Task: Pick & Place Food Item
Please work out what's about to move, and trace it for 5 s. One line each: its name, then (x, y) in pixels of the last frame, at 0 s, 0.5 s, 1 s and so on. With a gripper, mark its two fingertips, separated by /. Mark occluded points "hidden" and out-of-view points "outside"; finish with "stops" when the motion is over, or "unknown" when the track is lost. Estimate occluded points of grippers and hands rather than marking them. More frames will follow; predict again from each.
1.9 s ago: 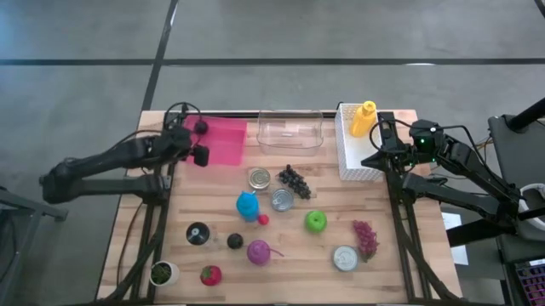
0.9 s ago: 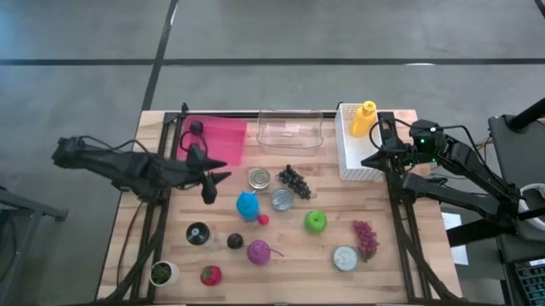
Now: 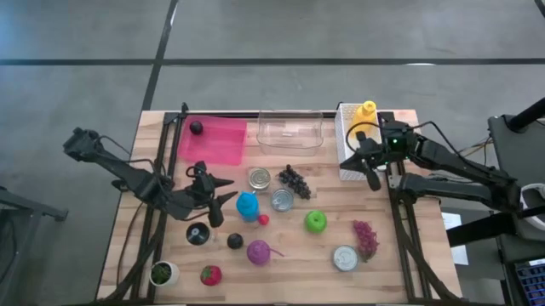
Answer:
green apple: (316, 221) (316, 221) (316, 221) (316, 221) (316, 221) (318, 223) (324, 228) stops
robot's right gripper: (339, 168)/(339, 168) (320, 184)/(319, 184) (301, 193)/(301, 193) (295, 201)/(295, 200) (290, 203)/(290, 202) (301, 210)/(301, 209) (316, 220)/(316, 219) (296, 213)/(296, 213) (291, 206)/(291, 205) stops

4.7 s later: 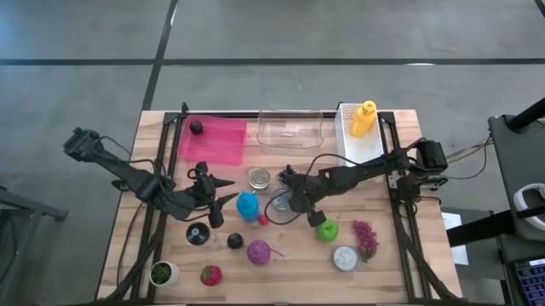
small blue-labelled tin can: (283, 201) (283, 200) (283, 199) (287, 200) (293, 202) (294, 206) (294, 211) stops
robot's right gripper: (292, 209)/(291, 209) (292, 206)/(291, 205) (291, 207)/(291, 206) (293, 208)/(293, 207) (296, 209)/(295, 208) (296, 209)/(295, 208) (295, 209)/(295, 208) (299, 206)/(299, 205) (313, 196)/(313, 195) stops

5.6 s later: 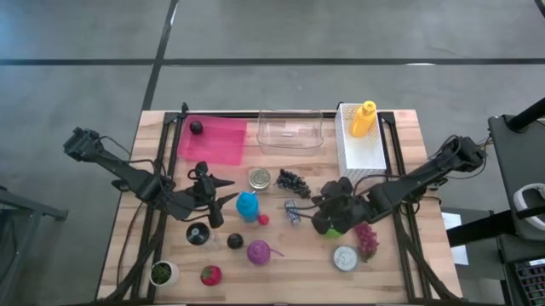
robot's right gripper: (312, 200)/(312, 199) (300, 210)/(300, 209) (299, 209)/(300, 208) (295, 215)/(302, 207) (291, 217)/(302, 205) (290, 216)/(303, 202) (289, 218)/(303, 204) (285, 216)/(299, 204) (286, 216)/(297, 206) (291, 214)/(296, 209) (292, 213)/(297, 208)

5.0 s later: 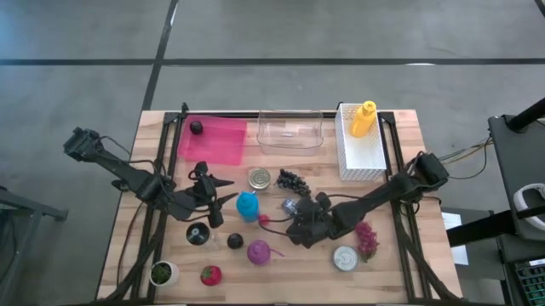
small blue-labelled tin can: (292, 208) (299, 193) (301, 170) (302, 140) (302, 124) hidden hidden hidden hidden (306, 144) (306, 144)
robot's right gripper: (292, 213)/(297, 208) (298, 199)/(303, 193) (302, 174)/(306, 167) (303, 143)/(307, 137) (301, 126)/(305, 121) (305, 130)/(308, 124) (305, 133)/(309, 126) (304, 137)/(309, 128) (298, 142)/(302, 134) (298, 141)/(301, 133) (296, 156)/(299, 147)

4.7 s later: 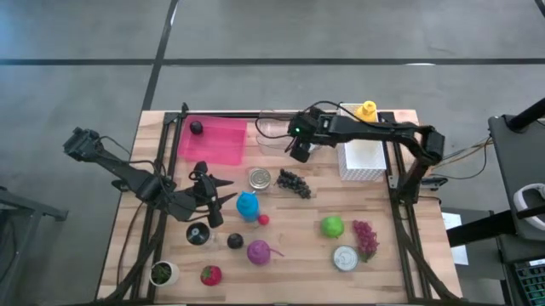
robot's left gripper: (234, 182)/(237, 193) (234, 183)/(237, 193) (235, 183)/(238, 193) (235, 182)/(239, 193) (236, 190)/(237, 202) (236, 192)/(237, 204) (236, 192)/(237, 204) (236, 194)/(237, 205) (234, 190)/(236, 202) (226, 187)/(231, 207) (227, 179)/(232, 203)
robot's right gripper: (297, 139)/(301, 131) (299, 174)/(301, 164) (313, 197)/(314, 190) (321, 201)/(321, 201) stops

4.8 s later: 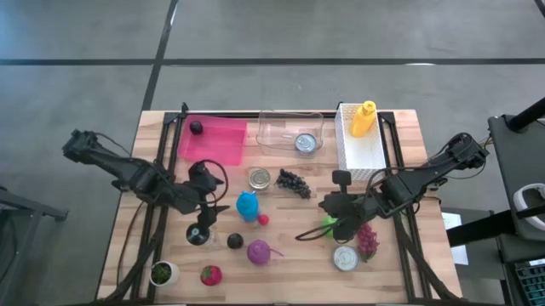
blue bottle: (248, 206) (248, 206) (248, 206) (248, 206) (249, 206) (249, 206) (249, 206) (249, 205) (250, 204) (251, 202) (262, 196)
robot's left gripper: (224, 182)/(230, 205) (233, 178)/(235, 201) (238, 183)/(238, 206) (243, 185)/(241, 207) (246, 187)/(245, 209) (253, 192)/(250, 214) (254, 192)/(252, 214) (254, 191)/(253, 209) (254, 194)/(253, 206) (256, 191)/(256, 203) (264, 180)/(265, 192)

